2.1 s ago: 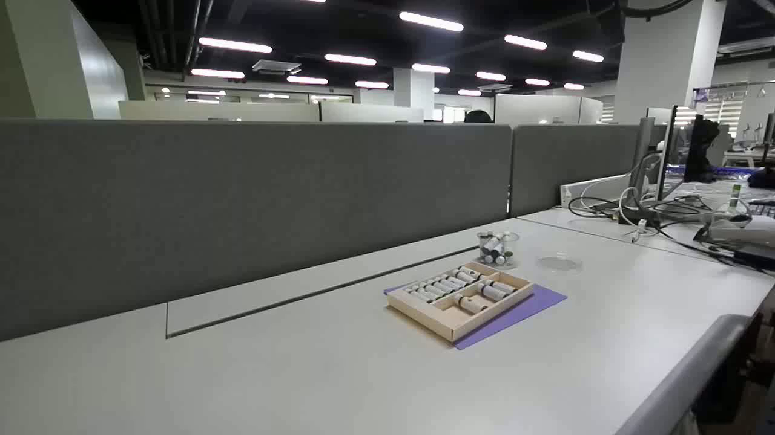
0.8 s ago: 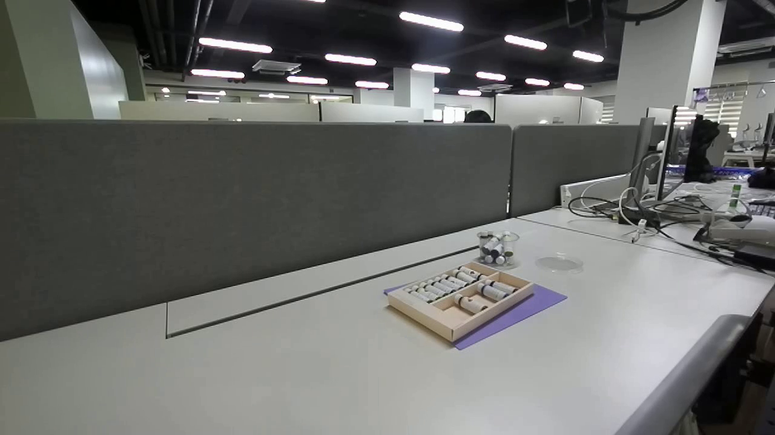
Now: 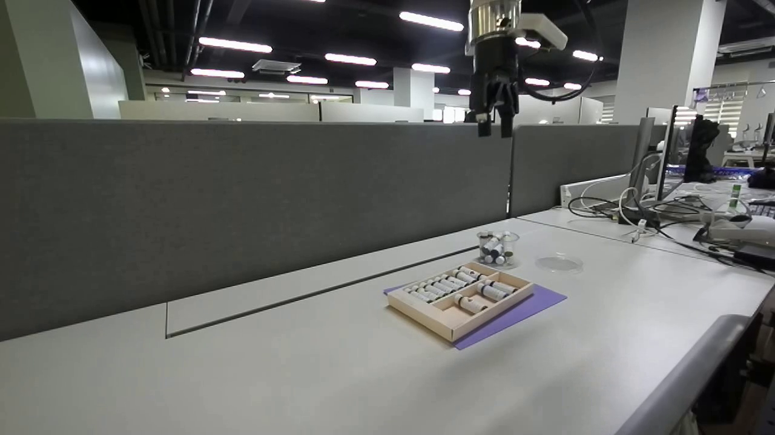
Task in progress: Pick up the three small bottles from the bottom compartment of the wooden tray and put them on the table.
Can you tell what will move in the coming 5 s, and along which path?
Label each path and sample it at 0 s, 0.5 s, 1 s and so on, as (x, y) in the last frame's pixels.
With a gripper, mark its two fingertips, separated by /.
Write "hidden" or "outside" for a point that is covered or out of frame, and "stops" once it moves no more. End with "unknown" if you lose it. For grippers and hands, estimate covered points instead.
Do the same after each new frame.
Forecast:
gripper: (505, 136)/(486, 136) (496, 149)/(474, 149) (496, 148)/(475, 149) (478, 184)/(454, 182) (466, 238)/(442, 240) (471, 264)/(447, 268) (481, 279)/(458, 284) (482, 291)/(460, 298) (476, 300)/(459, 307) (470, 303)/(462, 307) (482, 292)/(469, 295)

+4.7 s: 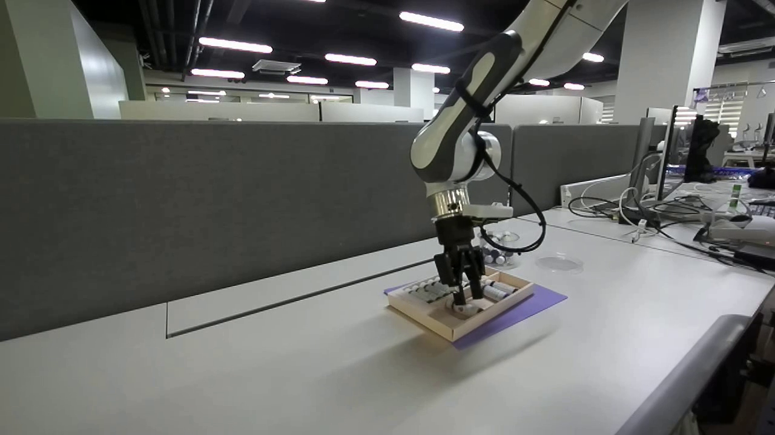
small white bottle with dark cap: (461, 309) (463, 309) (464, 308) (465, 308) (463, 305) (465, 261) (485, 223) (526, 223) (554, 232) (553, 244) (552, 257)
gripper: (476, 299)/(462, 304) (482, 291)/(472, 294) (484, 300)/(461, 307) (481, 313)/(467, 318) (477, 313)/(472, 315) (465, 266)/(459, 267) (494, 221)/(488, 221) (537, 229)/(530, 229) (566, 235)/(558, 235) (571, 251)/(563, 251) (557, 247)/(535, 246)

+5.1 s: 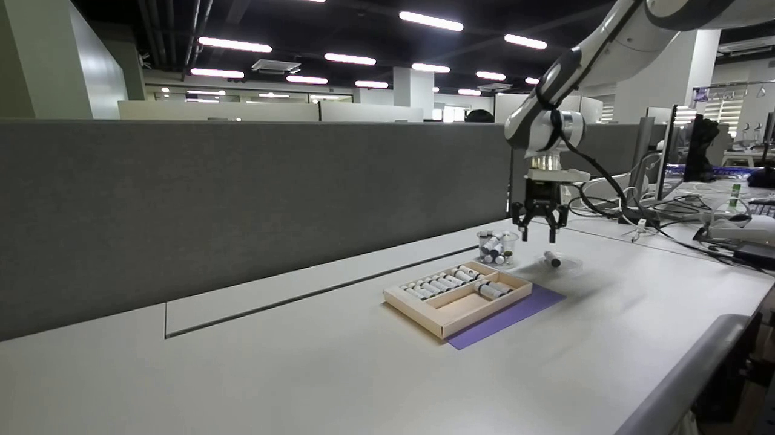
small white bottle with dark cap: (488, 292) (488, 292) (488, 292) (488, 292) (488, 292) (490, 291) (490, 290) (479, 275) (480, 243) (511, 233) (542, 248)
small white bottle with dark cap: (496, 288) (496, 288) (496, 288) (496, 288) (496, 288) (497, 288) (498, 288) (487, 272) (489, 240) (521, 231) (552, 245)
gripper: (551, 242)/(527, 241) (499, 227)/(470, 223) (501, 253)/(475, 248) (517, 276)/(494, 273) (509, 284)/(490, 286) (506, 292)/(492, 295) (504, 294)/(494, 296) (493, 283)/(484, 284) (486, 241)/(476, 238) (526, 235)/(513, 233) (560, 248)/(545, 248)

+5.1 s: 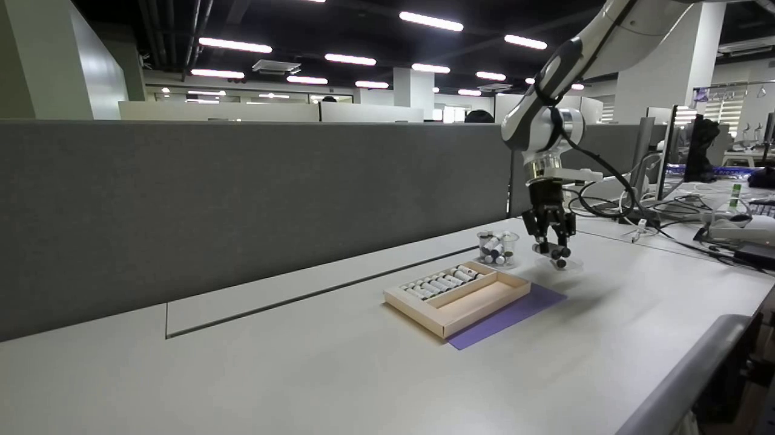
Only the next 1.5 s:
small white bottle with dark cap: (545, 251) (544, 277) (549, 283) (549, 283)
small white bottle with dark cap: (555, 249) (553, 275) (555, 280) (557, 280)
gripper: (562, 253)/(547, 253) (559, 279)/(545, 280) (556, 277)/(537, 280) (536, 234)/(511, 233)

